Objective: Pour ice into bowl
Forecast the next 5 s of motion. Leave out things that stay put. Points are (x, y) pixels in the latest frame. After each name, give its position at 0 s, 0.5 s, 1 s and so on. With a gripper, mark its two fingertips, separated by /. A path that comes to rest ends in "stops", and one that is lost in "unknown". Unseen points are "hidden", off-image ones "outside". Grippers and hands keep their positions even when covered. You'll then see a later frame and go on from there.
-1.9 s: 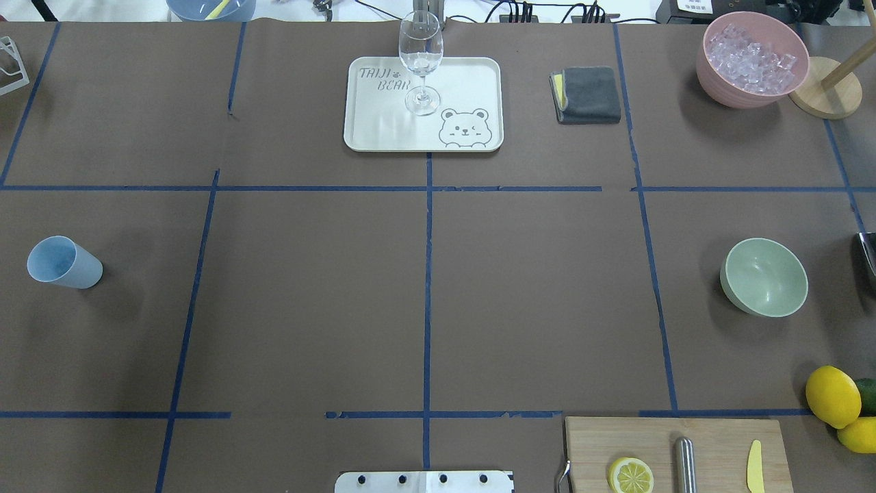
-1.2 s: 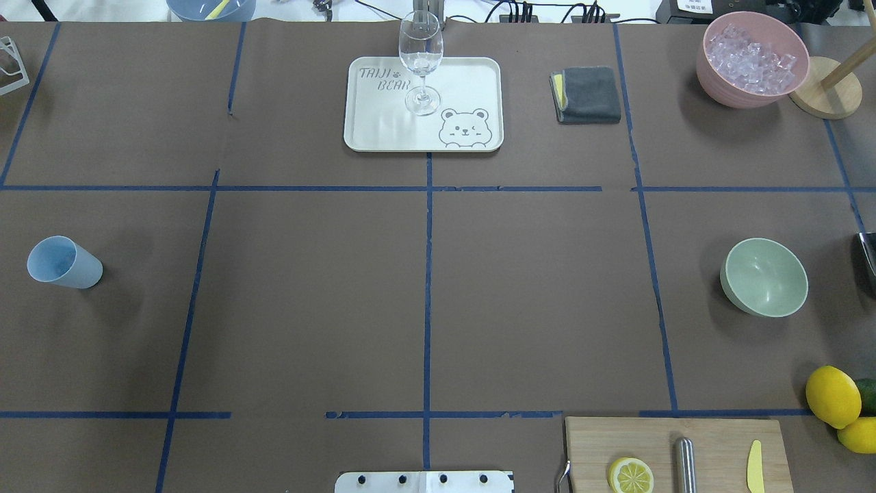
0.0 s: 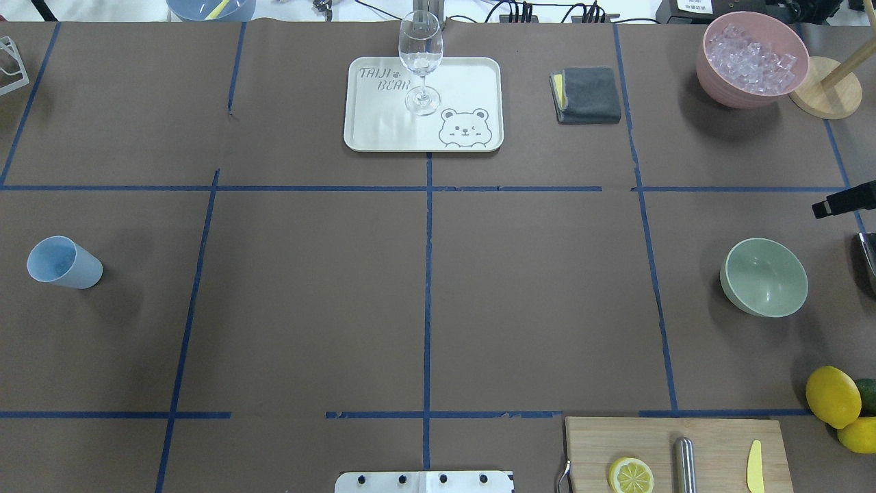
green bowl: (764, 278) (764, 278) (764, 278) (762, 278) (745, 274) (680, 249) (520, 233) (410, 242) (362, 252) stops
robot's right gripper: (818, 212)/(866, 201) (800, 260)/(844, 250) (789, 271)/(825, 263) (785, 272)/(803, 269) (783, 267)/(785, 267) (717, 240)/(719, 239) (543, 223)/(546, 223) (423, 236)/(426, 237) (396, 256)/(399, 256) (383, 248)/(409, 250) (449, 188)/(502, 190)

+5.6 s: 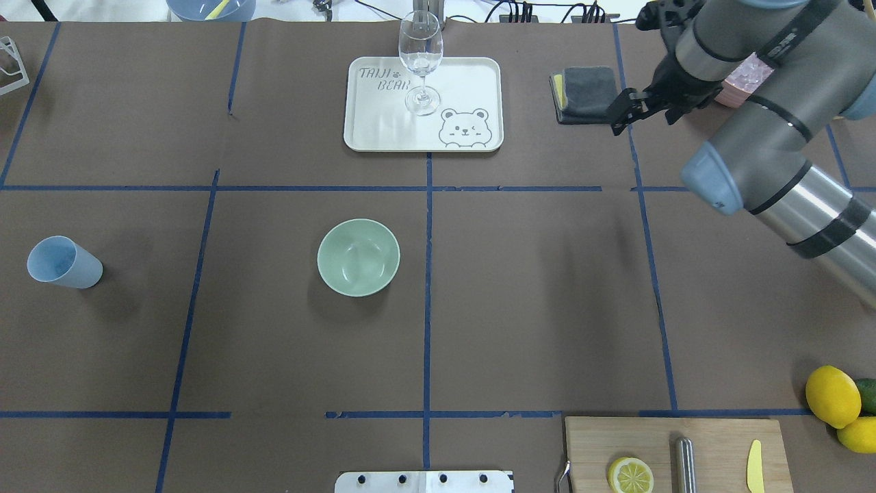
robot's left gripper: outside outside outside outside/(16, 203) outside/(40, 229) (6, 249)/(60, 254) (23, 262)/(77, 267) (43, 266)/(95, 271) (47, 267)/(99, 272) (47, 268)/(99, 273) (43, 261)/(95, 265)
robot's right gripper: (616, 131)/(666, 121) (711, 125)/(758, 109) (749, 134)/(797, 119) (775, 147)/(823, 132) (780, 149)/(829, 135) (784, 151)/(833, 137) (785, 151)/(834, 138) (786, 151)/(835, 138) (788, 150)/(837, 137) stops

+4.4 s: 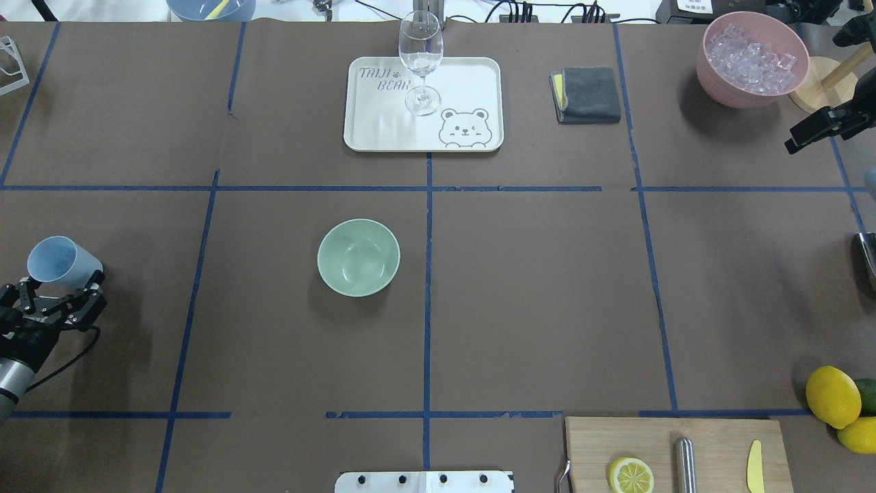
light blue cup: (66, 263) (66, 261) (66, 258) (66, 256) (68, 250) (116, 226) (169, 201) (223, 175) (256, 193) (286, 219) (296, 232)
robot's left gripper: (47, 268)/(99, 274) (45, 264)/(97, 269) (42, 250)/(92, 253) (54, 247)/(95, 249) (62, 242)/(98, 246) (64, 200)/(106, 213) (145, 169)/(186, 185) (209, 155)/(248, 172) (230, 158)/(266, 178) (273, 193)/(298, 216) (298, 208)/(310, 230)
robot's right gripper: (790, 148)/(840, 135) (792, 147)/(842, 134) (794, 146)/(845, 132) (797, 144)/(847, 131) (798, 143)/(849, 130) (805, 150)/(856, 138) (818, 159)/(870, 146) (832, 163)/outside (842, 163)/outside (850, 166)/outside (861, 168)/outside

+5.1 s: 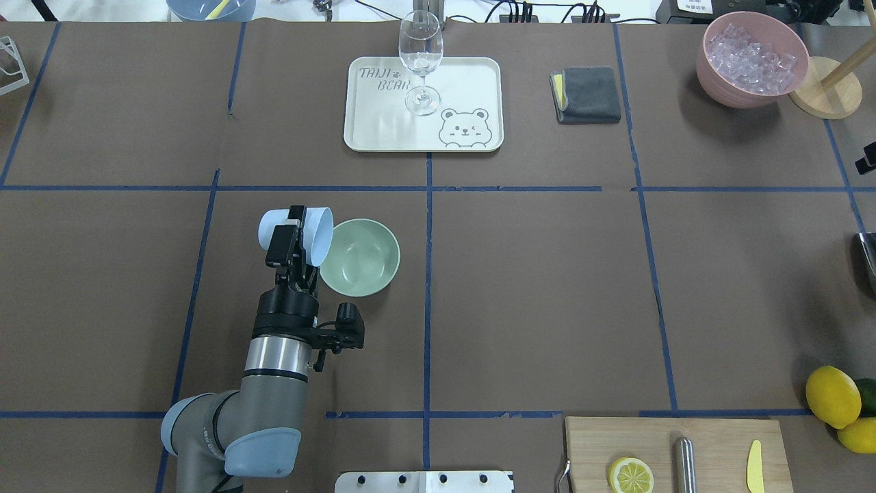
light blue cup: (297, 234) (283, 207) (284, 209) (297, 219) (303, 214) (300, 209) (307, 209) (306, 206) (278, 194) (207, 189) (103, 199)
robot's left gripper: (298, 206)/(309, 228) (282, 176)/(292, 198) (288, 184)/(295, 205) (307, 194)/(305, 214) (317, 193)/(308, 212) (314, 187)/(307, 207) (302, 181)/(315, 205) (311, 176)/(345, 202) (302, 165)/(342, 186) (199, 172)/(236, 189) (93, 195)/(128, 206)
robot's right gripper: (861, 168)/outside (865, 168)/outside (868, 168)/outside (873, 170)/outside (873, 169)/outside (874, 170)/outside (873, 169)/outside (874, 168)/outside (874, 167)/outside outside outside

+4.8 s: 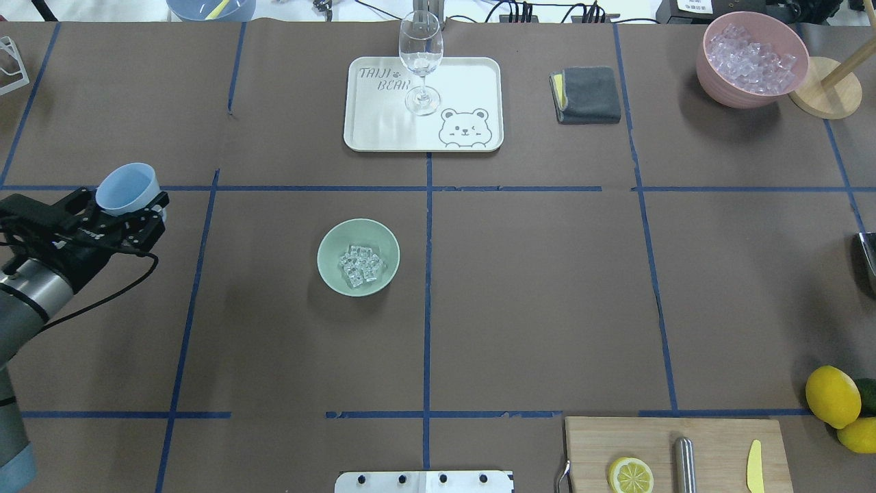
light blue cup: (133, 194) (57, 207) (32, 210) (53, 224) (69, 232) (76, 242) (78, 249) stops
robot's left gripper: (128, 183)/(165, 197) (50, 199)/(85, 206) (20, 199)/(59, 204) (43, 215)/(80, 221) (64, 223)/(99, 228) (65, 228)/(104, 233) (59, 235)/(109, 243) (21, 220)/(72, 225) (33, 195)/(86, 211) outside/(40, 144) outside
robot's right gripper: outside outside outside outside outside outside outside outside outside outside (853, 161)/outside

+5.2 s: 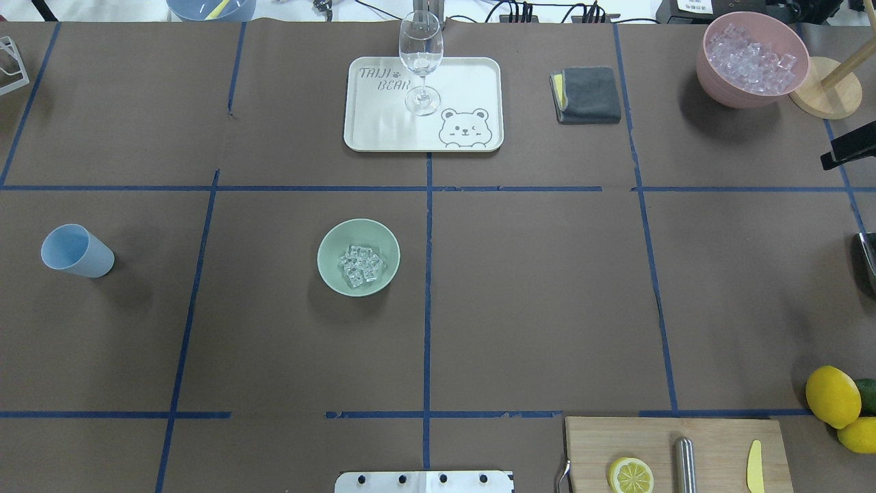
green bowl: (359, 257) (359, 257) (359, 257) (359, 257) (359, 257) (359, 257) (359, 257) (359, 257) (359, 258) (359, 264) (379, 237)
clear ice cubes: (360, 264) (360, 264) (360, 264) (360, 264) (360, 264) (360, 264) (360, 264) (360, 264) (360, 265) (360, 273) (379, 249)
robot's right gripper: (823, 162)/outside (671, 160)/(725, 158) (523, 189)/(582, 193) (446, 207)/(506, 213) (397, 216)/(455, 224) (380, 235)/(431, 240) (376, 252)/(412, 255) (379, 262)/(406, 264) (392, 267)/(404, 268) (397, 266)/(399, 267) (416, 245)/(419, 246)

